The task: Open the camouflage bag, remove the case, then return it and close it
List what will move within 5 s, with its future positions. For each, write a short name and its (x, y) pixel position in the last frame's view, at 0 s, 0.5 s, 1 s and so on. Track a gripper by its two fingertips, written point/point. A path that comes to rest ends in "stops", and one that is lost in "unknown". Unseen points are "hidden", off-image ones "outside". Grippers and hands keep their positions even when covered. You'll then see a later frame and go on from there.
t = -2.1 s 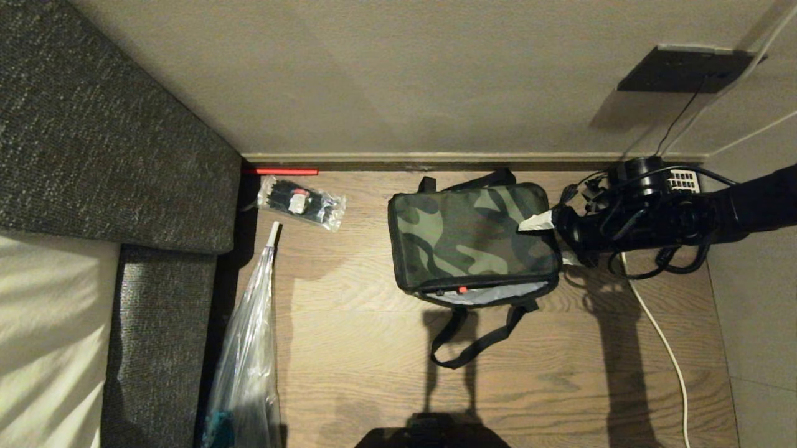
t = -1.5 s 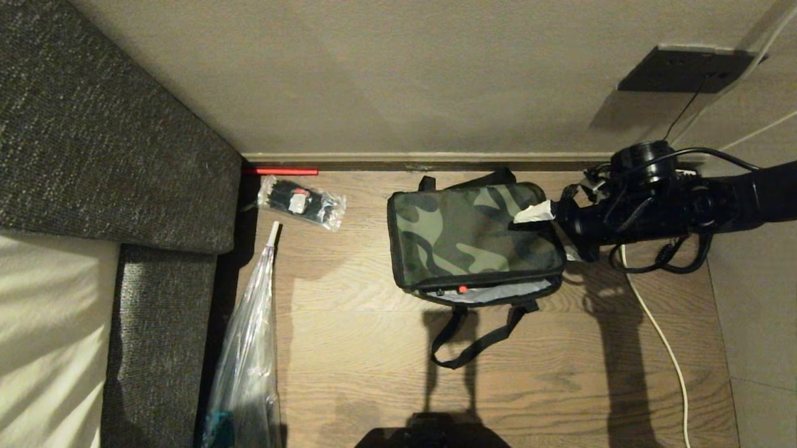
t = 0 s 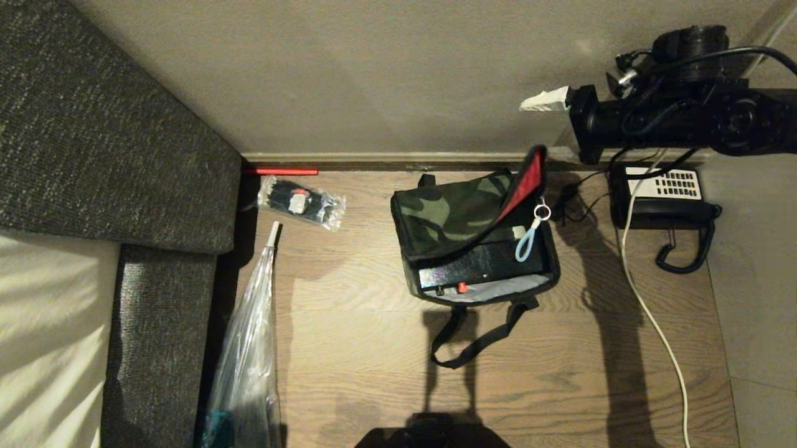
robot's right gripper: (524, 98)/(545, 143) (521, 102)/(542, 145) (530, 203)/(562, 225) (537, 228)/(569, 247) (526, 224)/(558, 250) (511, 229)/(543, 255) (497, 225)/(527, 253) (503, 183)/(527, 224) (504, 164)/(526, 207) (507, 140)/(526, 187) (510, 108)/(525, 156)

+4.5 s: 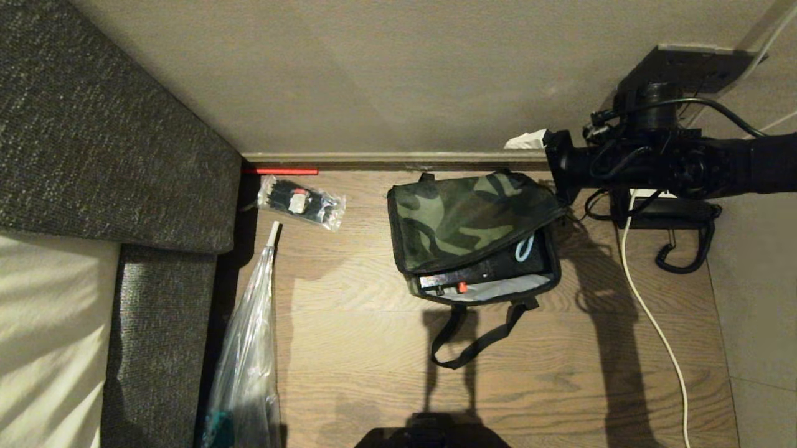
camouflage bag: (476, 238) (474, 231) (474, 212) (474, 200) stops
robot's right gripper: (507, 138)/(526, 185) (510, 105)/(525, 154) (514, 75)/(526, 127) (511, 84)/(521, 119) (517, 164)/(518, 165) (548, 260)/(549, 260) (528, 272)/(529, 271) (505, 257)/(506, 256) (491, 263)/(492, 262) (488, 277)/(488, 276) (484, 295)/(498, 269)

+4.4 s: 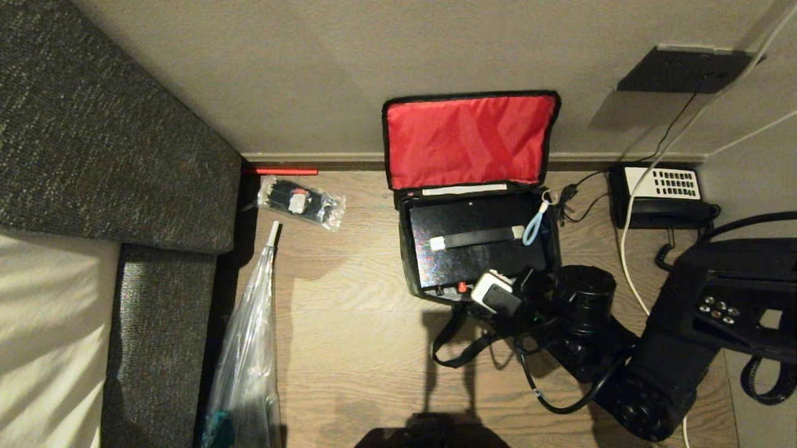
robot's right gripper: (487, 275)/(488, 273) (486, 292)/(498, 271) (482, 289)/(502, 250) (489, 265)/(507, 221) (487, 259)/(505, 215) (482, 252)/(502, 209) (476, 242)/(497, 201) (474, 238)/(495, 199) (481, 241)/(501, 203) (482, 248)/(502, 211) (480, 244)/(498, 210)

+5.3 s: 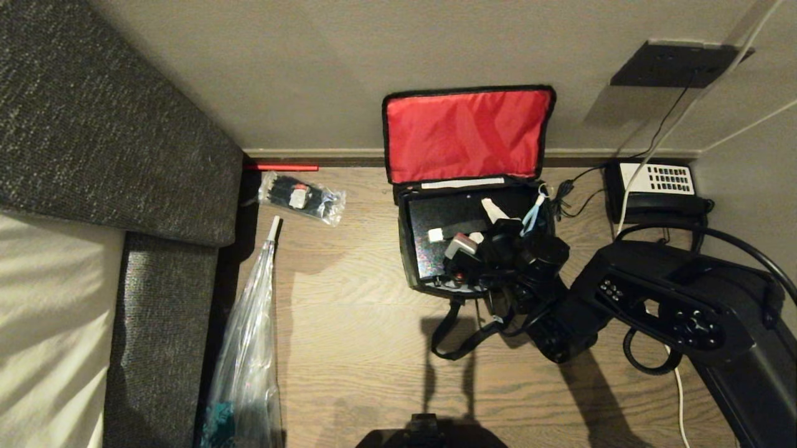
camouflage bag: (472, 193) (473, 192) (475, 190) (481, 187) (486, 183) (491, 180) stops
black case with handle: (476, 234) (477, 233) (479, 231) (484, 227) (490, 222) (494, 218) (490, 213) stops
robot's right gripper: (483, 242)/(494, 220) (486, 237)/(489, 232) (489, 228)/(492, 222) (488, 210)/(491, 204) (493, 200)/(496, 194) (497, 187)/(501, 180) (507, 174)/(507, 173) (508, 184)/(509, 183) (505, 198)/(505, 196) (501, 205)/(502, 204) (517, 203)/(518, 202)

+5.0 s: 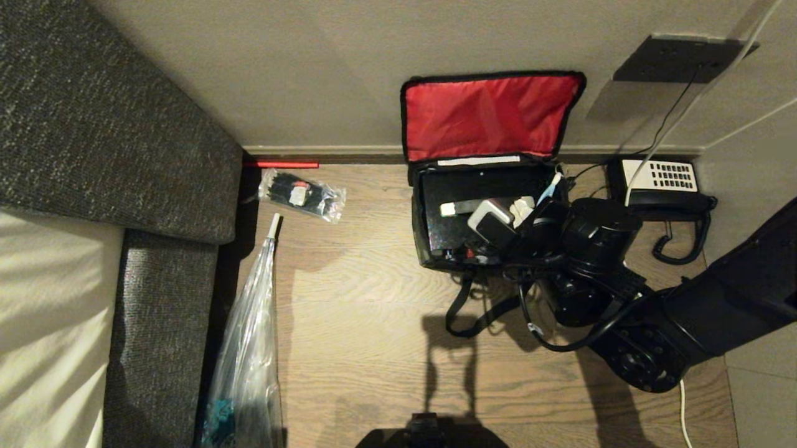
camouflage bag: (491, 174) (491, 174) (491, 174) (488, 157) stops
black case with handle: (489, 212) (489, 212) (489, 212) (487, 196) stops
robot's right gripper: (517, 203)/(518, 202) (514, 207)/(515, 206) (508, 201)/(509, 200) (504, 202)/(505, 201) (499, 202)/(500, 201) (493, 208)/(494, 206) (507, 196)/(507, 195) (510, 190)/(510, 189) (501, 199)/(502, 198) (494, 201)/(494, 200) (484, 209)/(497, 183)

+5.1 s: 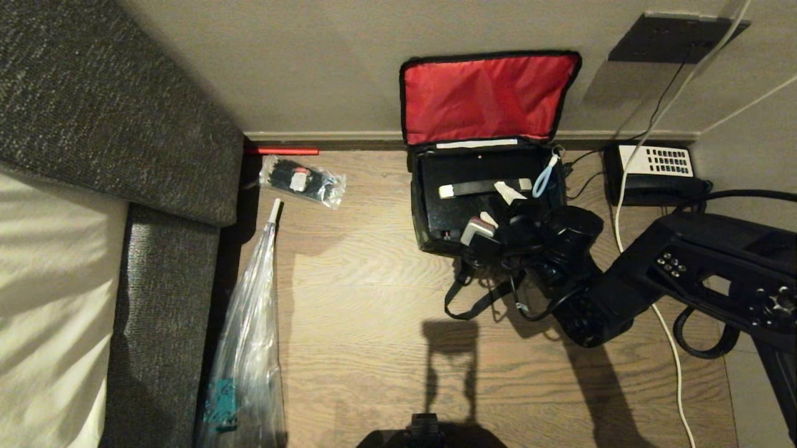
robot's right gripper: (484, 210)/(498, 181) (482, 209)/(501, 172) (479, 201)/(497, 163) (481, 197)/(498, 159) (487, 192)/(505, 157) (488, 188)/(508, 155) (487, 193)/(507, 160) (492, 190)/(502, 172) (496, 175)/(498, 173) (501, 157)/(503, 154) (501, 155)/(503, 152)

